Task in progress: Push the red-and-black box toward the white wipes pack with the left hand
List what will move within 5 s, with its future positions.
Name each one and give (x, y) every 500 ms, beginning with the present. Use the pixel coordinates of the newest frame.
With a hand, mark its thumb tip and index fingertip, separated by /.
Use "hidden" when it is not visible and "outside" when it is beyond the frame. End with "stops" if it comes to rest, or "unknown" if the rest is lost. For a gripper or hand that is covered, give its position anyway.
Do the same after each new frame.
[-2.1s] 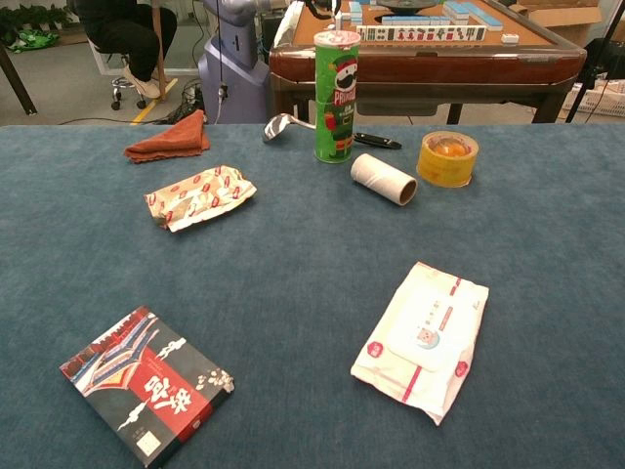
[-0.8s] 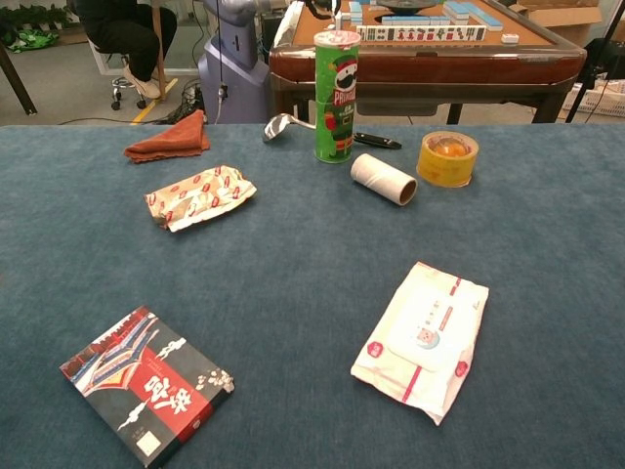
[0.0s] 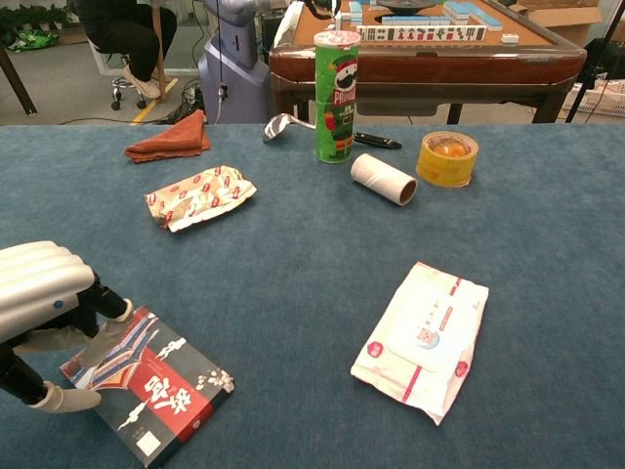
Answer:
red-and-black box: (146, 382) (146, 382) (146, 382) (147, 381) (161, 372) (178, 355) (198, 338) (216, 323) (223, 314) stops
five-fingered robot hand: (97, 399)/(85, 362) (88, 419)/(80, 384) (90, 426)/(83, 392) (100, 422)/(96, 388) (116, 412)/(114, 374) (135, 389)/(132, 351) (157, 367)/(154, 331) (179, 347)/(175, 311) (182, 327)/(177, 292) (171, 318)/(163, 285) (171, 344)/(167, 312)

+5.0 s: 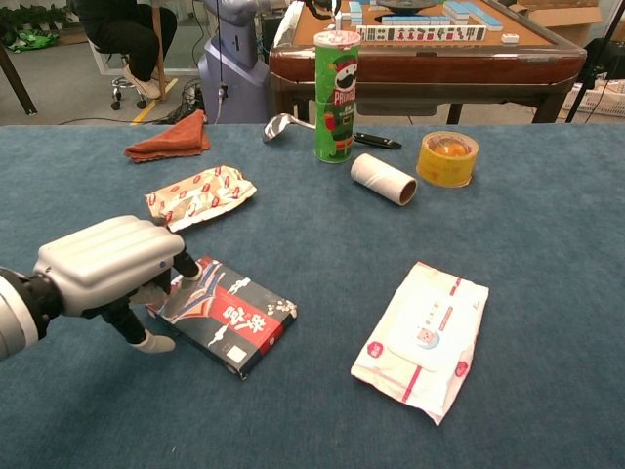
red-and-black box: (223, 314) (224, 312) (232, 304) (251, 294) (265, 285) (282, 278) (295, 272) (303, 269) (310, 269) stops
five-fingered robot hand: (171, 345)/(166, 313) (179, 333)/(177, 298) (188, 322)/(186, 287) (207, 310)/(205, 277) (224, 297)/(222, 265) (246, 290)/(245, 260) (262, 283)/(261, 253) (278, 276)/(276, 247) (289, 271)/(287, 243) (247, 246)/(246, 216) (154, 210)/(150, 172)

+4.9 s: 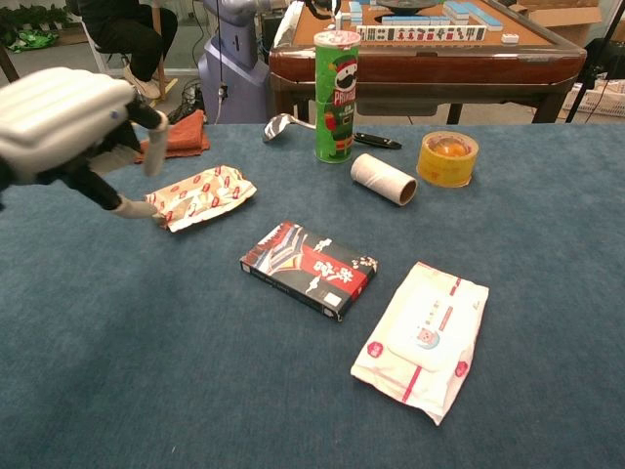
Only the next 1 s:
robot's left hand: (139, 189) outside outside

